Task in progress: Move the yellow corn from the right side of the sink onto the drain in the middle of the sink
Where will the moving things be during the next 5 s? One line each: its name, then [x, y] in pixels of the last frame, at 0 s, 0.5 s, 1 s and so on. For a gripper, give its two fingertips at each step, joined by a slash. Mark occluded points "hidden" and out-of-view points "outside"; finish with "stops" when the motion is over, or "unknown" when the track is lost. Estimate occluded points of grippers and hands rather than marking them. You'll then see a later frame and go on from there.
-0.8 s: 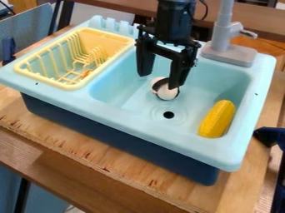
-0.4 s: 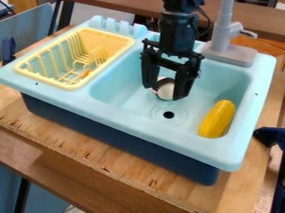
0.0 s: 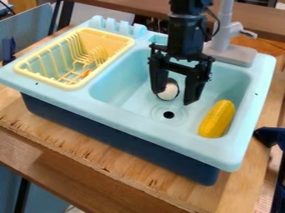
yellow toy corn cob: [217, 119] [217, 119] [219, 120] [222, 121] [215, 120] [209, 118] [205, 108] [198, 109] [187, 111] [183, 111] [177, 108]
black robot gripper: [158, 92]/[189, 104] [181, 104]/[214, 116] [185, 113]/[219, 122] [190, 120]/[224, 125] [193, 123]/[222, 129] [191, 124]/[216, 130] [187, 114]/[210, 121] [180, 113]/[202, 121] [170, 114]/[191, 123] [167, 114]/[187, 123] [159, 112]/[185, 122]

